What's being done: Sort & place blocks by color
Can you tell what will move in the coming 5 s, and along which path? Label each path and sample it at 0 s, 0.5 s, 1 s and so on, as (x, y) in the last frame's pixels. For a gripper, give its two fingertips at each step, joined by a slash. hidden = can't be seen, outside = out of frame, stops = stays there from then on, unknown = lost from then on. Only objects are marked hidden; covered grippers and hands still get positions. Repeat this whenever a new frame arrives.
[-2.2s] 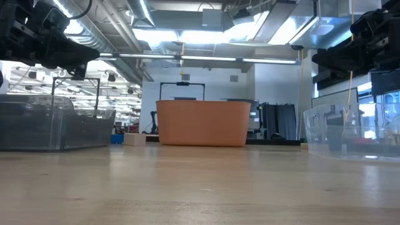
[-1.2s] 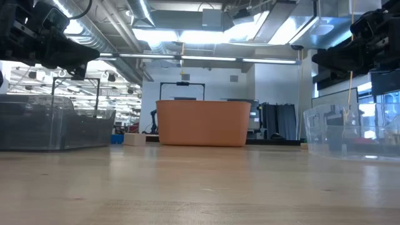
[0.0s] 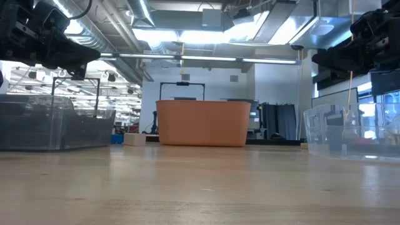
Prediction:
blue block: (334, 146) (334, 146) (334, 146) (334, 146) (334, 146) (334, 146) (334, 146) (332, 138) (312, 100) (295, 60) (287, 42)
robot's right gripper: (311, 59)/(310, 59) (311, 59)/(310, 59) (318, 21)/(318, 22) outside (279, 47)/(288, 59) (321, 119)/(338, 118) (327, 139)/(345, 138) (337, 148)/(344, 147) (301, 96)/(305, 99) (289, 58)/(292, 63) (281, 41)/(283, 47)

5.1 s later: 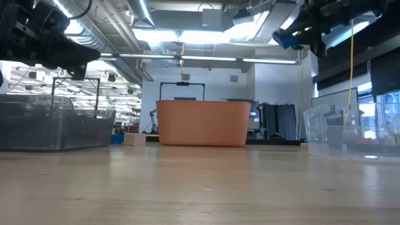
blue block: (285, 39) (285, 13) (366, 34) (365, 75) (363, 116) (362, 149) stops
robot's left gripper: (100, 55)/(100, 55) (100, 55)/(100, 55) (100, 55)/(100, 55) (100, 55)/(100, 55) (100, 55)/(100, 55) (100, 55)/(100, 55) (100, 55)/(100, 55) (100, 55)/(100, 55) (100, 55)/(100, 55) (100, 55)/(100, 55) (102, 42)/(102, 42)
robot's right gripper: (280, 37)/(281, 43) (281, 8)/(280, 17) (358, 38)/(358, 45) (370, 129)/(375, 132) (360, 131)/(376, 137) (310, 38)/(317, 59) (293, 19)/(297, 34) (293, 19)/(297, 34) (295, 18)/(297, 34) (294, 13)/(298, 33) (291, 9)/(296, 30)

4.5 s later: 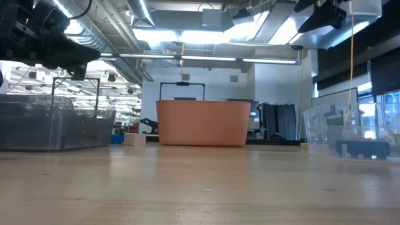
blue block: (116, 139) (116, 139) (116, 139) (116, 139) (116, 139) (116, 139) (116, 139) (116, 139) (116, 139) (118, 135) (119, 131)
robot's left gripper: (100, 55)/(100, 55) (102, 42)/(102, 42) (103, 4)/(103, 4) (116, 9)/outside (116, 10)/outside (117, 48)/(123, 40) (111, 108)/(117, 106) (114, 128)/(117, 128) (116, 137)/(116, 138) (115, 141)/(115, 142) (115, 140)/(115, 141)
robot's right gripper: (294, 13)/(298, 33) (291, 9)/(296, 30) (290, 8)/(295, 30) (287, 5)/(292, 27) (288, 4)/(293, 27) (285, 0)/(290, 23) (285, 1)/(290, 24) (280, 8)/(286, 30) (277, 13)/(285, 35) stops

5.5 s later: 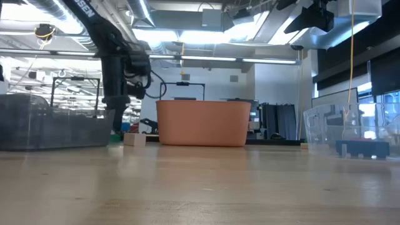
blue block: (121, 127) (131, 58) (139, 4) (158, 12) (178, 21) (189, 26) (224, 34) (271, 36) (309, 45) (364, 74) hidden
robot's left gripper: (117, 128)/(118, 129) (136, 63)/(139, 59) (148, 9)/outside (188, 22)/(186, 12) (199, 34)/(197, 25) (198, 35)/(196, 26) (186, 37)/(185, 25) (152, 21)/(151, 6) (142, 1)/outside stops
robot's right gripper: (277, 11)/(284, 33) (273, 14)/(282, 34) outside/(259, 3) outside/(209, 15) (193, 9)/(198, 32) (193, 10)/(195, 22) (219, 17)/(220, 29) (279, 30)/(280, 39) (276, 13)/(277, 25) (337, 56)/(336, 63) (383, 112)/(384, 113)

